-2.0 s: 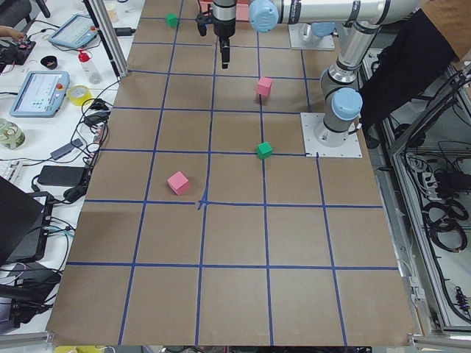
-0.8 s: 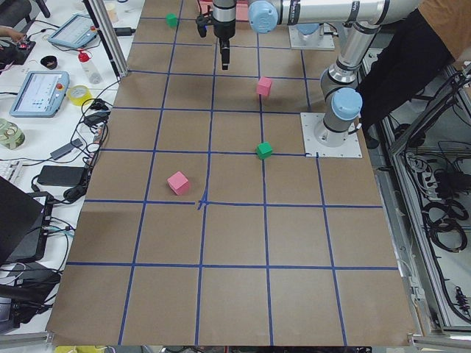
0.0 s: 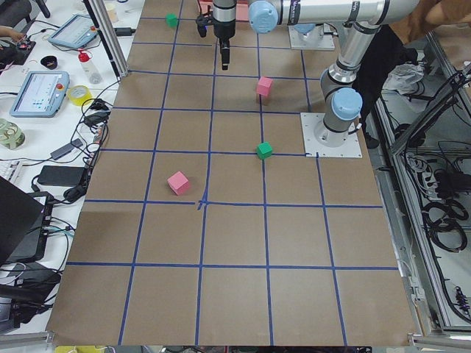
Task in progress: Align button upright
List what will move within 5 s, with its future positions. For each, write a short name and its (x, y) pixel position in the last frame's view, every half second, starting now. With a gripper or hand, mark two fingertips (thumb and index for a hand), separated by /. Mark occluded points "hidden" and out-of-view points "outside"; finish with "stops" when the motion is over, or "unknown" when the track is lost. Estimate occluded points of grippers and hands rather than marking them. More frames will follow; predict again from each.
hand on the right: outside outside (389, 107)/(392, 114) (412, 184)/(416, 191) (422, 227)/(427, 234) outside outside outside outside outside outside
robot's right gripper: outside (220, 2)/outside (221, 2)/outside (220, 4)/outside (222, 8)/(223, 1) (222, 10)/(223, 3) (222, 11)/(222, 4) (223, 11)/(223, 7) (220, 4)/(220, 0) outside (202, 1)/outside

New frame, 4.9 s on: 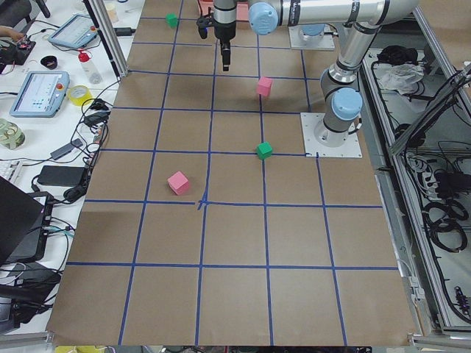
robot's left gripper: (226, 72)/(224, 58) (226, 72)/(224, 57) (226, 72)/(224, 58) (226, 72)/(224, 58) (226, 72)/(224, 58) (226, 72)/(224, 58) (226, 71)/(224, 57) (225, 76)/(223, 62) (215, 87)/(213, 72) stops
robot's right gripper: outside (204, 31)/(205, 27) (211, 65)/(211, 61) (217, 77)/(217, 73) (219, 79)/(218, 75) (218, 77)/(216, 68) (211, 43)/(210, 34) outside outside stops

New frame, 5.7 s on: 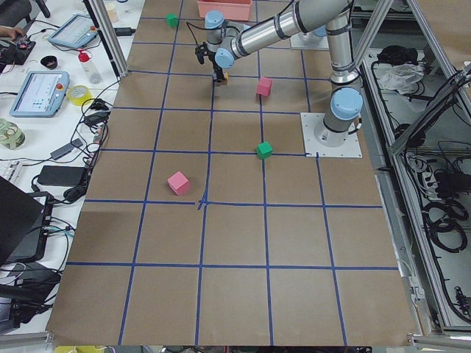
yellow-capped black push button: (221, 77) (222, 76) (223, 75) hidden hidden hidden hidden hidden (217, 61) stops
robot's left gripper: (219, 83)/(215, 71) (224, 84)/(220, 72) (228, 82)/(225, 76) (230, 75)/(227, 70) (226, 65)/(220, 61) (221, 57)/(214, 54) (225, 55)/(219, 53) (222, 57)/(215, 55) (222, 59)/(215, 58) stops

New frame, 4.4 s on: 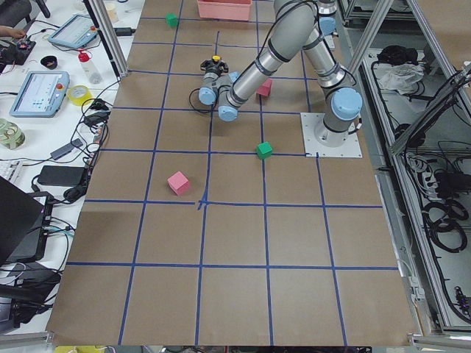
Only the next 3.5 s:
robot's left gripper: (221, 60)/(214, 59) (221, 61)/(214, 60) (221, 62)/(214, 61) (222, 61)/(211, 60) (215, 63)/(200, 61) (203, 72)/(187, 63) (201, 81)/(194, 66) (210, 64)/(207, 49)

